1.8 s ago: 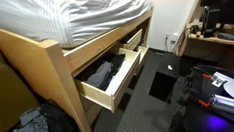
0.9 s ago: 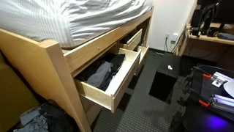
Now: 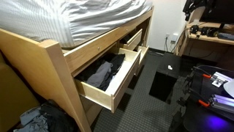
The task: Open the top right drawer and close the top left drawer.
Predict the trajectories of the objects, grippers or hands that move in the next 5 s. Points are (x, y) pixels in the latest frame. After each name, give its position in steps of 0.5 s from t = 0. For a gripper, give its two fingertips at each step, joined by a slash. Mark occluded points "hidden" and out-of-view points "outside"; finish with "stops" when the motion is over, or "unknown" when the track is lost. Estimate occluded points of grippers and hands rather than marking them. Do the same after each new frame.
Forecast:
gripper: (203, 17)/(187, 20) (211, 23)/(195, 24) (207, 24)/(191, 25) (217, 30)/(202, 29) (202, 30)/(189, 28) (187, 45)/(177, 42) (179, 40)/(171, 36) (166, 35)/(159, 30) (162, 35)/(157, 30) (150, 36)/(145, 30) (138, 34)/(132, 30)

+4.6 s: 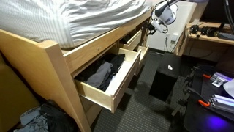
gripper: (147, 35)/(141, 30) (138, 34)/(132, 30) (138, 39)/(132, 35) (137, 43)/(131, 38) (137, 45)/(131, 41) (135, 44)/(130, 39) (134, 44)/(129, 39) (129, 48)/(123, 43) (131, 47)/(125, 43) (141, 47)/(136, 42) (140, 45)/(135, 40)

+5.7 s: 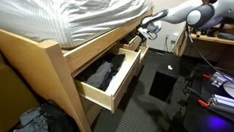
gripper: (140, 43)/(135, 38) (137, 42)/(132, 38) (142, 47)/(136, 43) (142, 46)/(136, 42) (146, 41)/(140, 38) (145, 41)/(139, 36) (138, 41)/(131, 37) (138, 43)/(131, 39) (140, 45)/(133, 42) (140, 44)/(133, 41) (141, 43)/(134, 40)

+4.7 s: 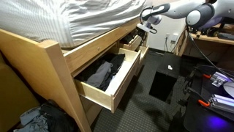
gripper: (140, 43)/(134, 40) (141, 44)/(134, 40) (139, 43)/(132, 39) (137, 43)/(130, 39) (136, 46)/(130, 42) (136, 46)/(130, 43) (134, 44)/(128, 40) (135, 46)/(128, 42) (137, 54)/(130, 51) (135, 47)/(128, 43) (133, 45)/(127, 41)

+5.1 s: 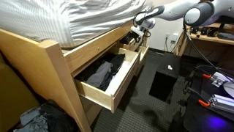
wooden drawer with blue and red clothes: (131, 40) (131, 40) (131, 40) (131, 40) (132, 40) (133, 41) (136, 42) (139, 42) stops
gripper: (134, 45)/(128, 41) (136, 46)/(130, 42) (136, 46)/(130, 42) (134, 44)/(129, 40) (135, 48)/(129, 44) (139, 51)/(132, 48) (146, 50)/(139, 49) (151, 48)/(143, 49) (150, 41)/(142, 41) (143, 30)/(135, 29) (139, 28)/(132, 27)

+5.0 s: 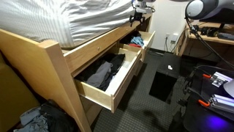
gripper: (139, 28)/(132, 27) (131, 32)/(123, 32) (126, 36)/(119, 37) (124, 36)/(117, 37) (121, 39)/(114, 40) (121, 39)/(114, 40) (120, 39)/(113, 41) (120, 39)/(113, 41) (120, 39)/(113, 41) (120, 39)/(112, 42) (119, 40)/(111, 44)

